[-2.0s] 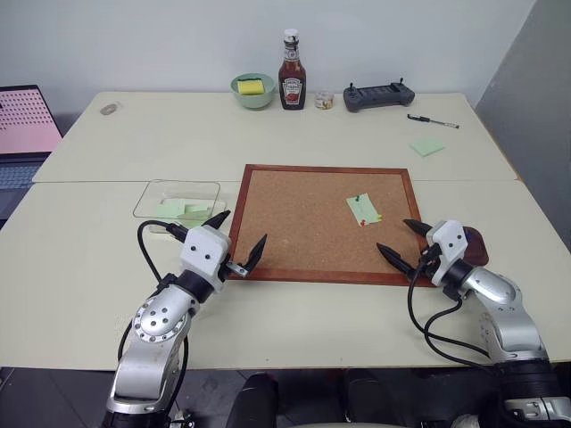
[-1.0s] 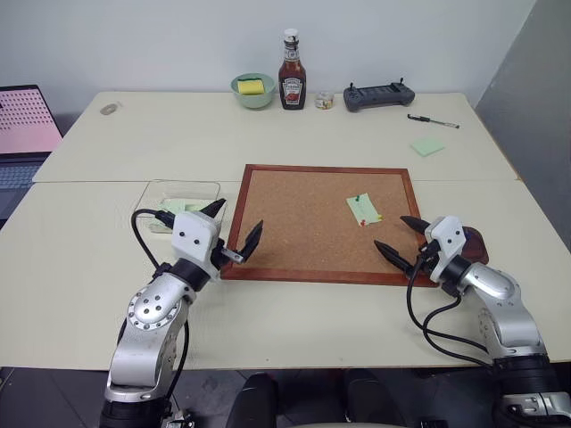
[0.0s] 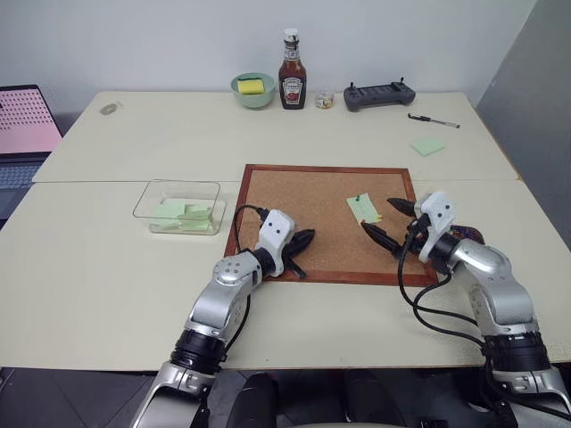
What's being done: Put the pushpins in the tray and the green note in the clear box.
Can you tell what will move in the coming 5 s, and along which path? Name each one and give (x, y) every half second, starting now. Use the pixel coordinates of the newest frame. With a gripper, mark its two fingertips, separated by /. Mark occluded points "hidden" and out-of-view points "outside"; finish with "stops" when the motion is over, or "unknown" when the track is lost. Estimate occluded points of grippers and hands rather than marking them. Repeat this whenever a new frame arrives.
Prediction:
green pushpin: (358, 198) (358, 198) (358, 198) (358, 198) (358, 191) (393, 177) (452, 233) (453, 235) hidden hidden hidden
right gripper: (361, 223)/(386, 200) (358, 212)/(377, 196) (358, 205)/(368, 196) (358, 199)/(360, 196) (356, 192)/(359, 188) (392, 177)/(394, 174) (451, 234)/(453, 230) (453, 243)/(459, 230) (433, 237)/(440, 225) (407, 229)/(413, 220) (382, 220)/(385, 215)

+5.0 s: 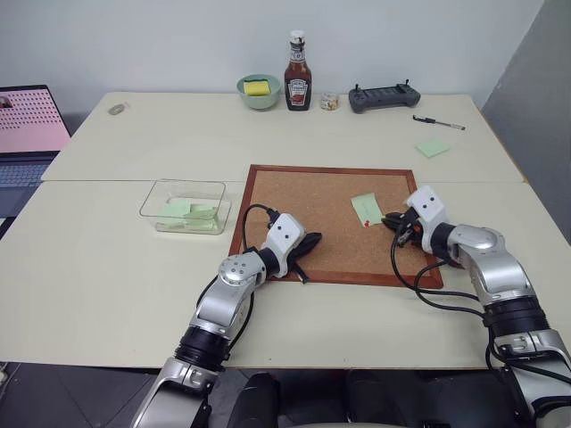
yellow pushpin: (383, 217) (383, 215) (392, 208) (422, 212) (455, 236) (461, 247) hidden hidden hidden hidden hidden
red pushpin: (367, 224) (367, 224) (367, 224) (367, 224) (367, 224) (367, 224) (367, 224) (367, 224) (366, 222) (364, 217) (359, 211)
left gripper: (321, 233)/(322, 235) (321, 233)/(322, 235) (321, 233)/(322, 235) (322, 233)/(323, 236) (322, 233)/(323, 236) (322, 234)/(323, 236) (322, 234)/(323, 236) (321, 234)/(322, 236) (321, 234)/(322, 236) (318, 228)/(323, 233) (312, 215)/(327, 225)
right gripper: (382, 220)/(385, 215) (383, 218)/(386, 213) (390, 211)/(394, 207) (420, 215)/(424, 210) (453, 239)/(457, 232) (441, 247)/(449, 231) (382, 233)/(392, 217) (361, 228)/(369, 215) (364, 224)/(367, 220) (361, 220)/(365, 215) (356, 214)/(360, 209)

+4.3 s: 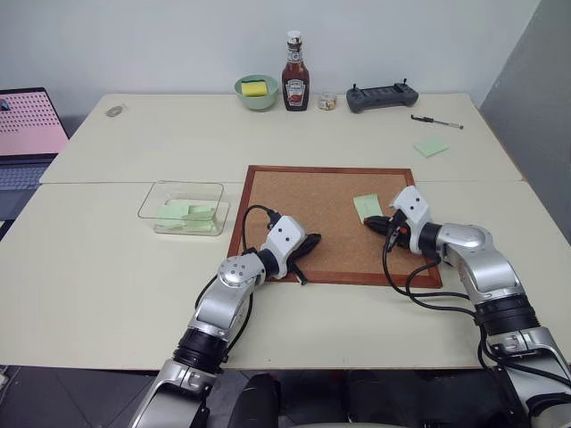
red pushpin: (366, 219) (361, 213) (356, 207) (351, 200) (345, 198) (340, 202) (338, 203) (336, 199) (338, 192) (342, 184) (356, 177)
green paper note: (368, 209) (363, 203) (357, 198) (352, 190) (346, 186) (342, 189) (338, 187) (336, 183) (334, 179) stops
left gripper: (320, 234)/(321, 236) (314, 221)/(325, 228) (308, 207)/(329, 220) (310, 193)/(341, 205) (327, 191)/(343, 185) (341, 179)/(349, 179) (342, 175)/(347, 177) (338, 174)/(341, 175) (334, 170)/(336, 172) (330, 165)/(332, 167) (330, 167)/(333, 169)
right gripper: (363, 222)/(367, 218) (358, 216)/(362, 212) (354, 210)/(356, 205) (348, 202)/(352, 198) (343, 201)/(346, 196) (338, 204)/(341, 200) (335, 205)/(339, 200) (333, 202)/(337, 197) (334, 195)/(338, 191) (338, 186)/(342, 183) (353, 180)/(356, 176)

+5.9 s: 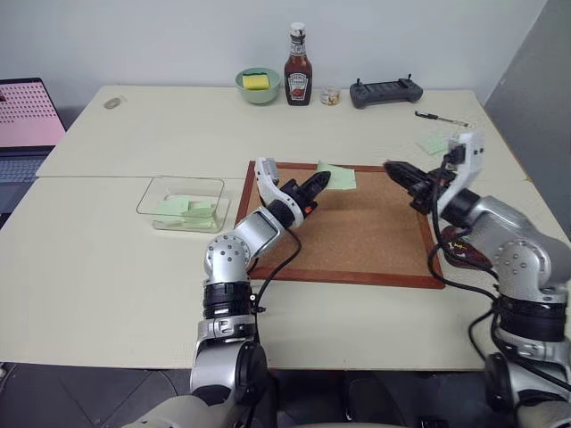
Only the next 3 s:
red pushpin: (387, 162) (448, 213) (469, 237) (467, 237) hidden hidden hidden
green paper note: (336, 177) (345, 191) (349, 194) (322, 194) (255, 193) (187, 191) (170, 196)
left gripper: (328, 171)/(331, 173) (337, 184)/(340, 186) (342, 187)/(344, 189) (315, 187)/(317, 189) (247, 185)/(250, 188) (180, 184)/(183, 187) (160, 185)/(163, 187)
right gripper: (384, 166)/(387, 162) (446, 215)/(449, 211) (466, 242)/(472, 232) (440, 246)/(449, 224) (378, 241)/(385, 215) (316, 236)/(322, 207) (291, 235)/(297, 204)

